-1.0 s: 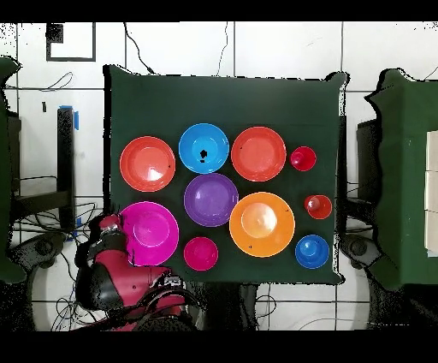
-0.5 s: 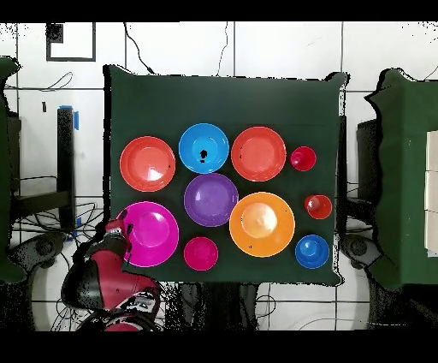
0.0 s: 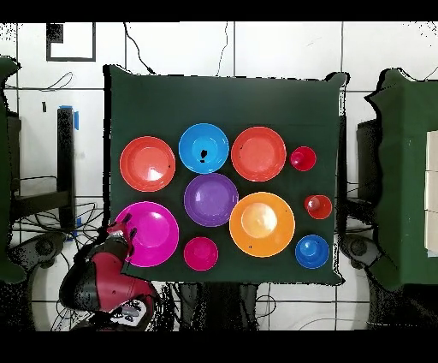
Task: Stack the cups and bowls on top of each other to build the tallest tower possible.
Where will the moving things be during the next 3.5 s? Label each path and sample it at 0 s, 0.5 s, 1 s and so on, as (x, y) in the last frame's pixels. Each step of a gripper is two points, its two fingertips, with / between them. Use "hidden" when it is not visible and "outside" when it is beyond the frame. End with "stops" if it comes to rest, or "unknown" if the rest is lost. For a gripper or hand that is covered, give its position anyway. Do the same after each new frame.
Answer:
gripper: (133, 218)/(136, 229) (139, 212)/(142, 223) (134, 211)/(140, 221) (130, 214)/(139, 223) (122, 198)/(133, 206) (113, 186)/(125, 194) (127, 184)/(138, 192) (143, 185)/(153, 194)

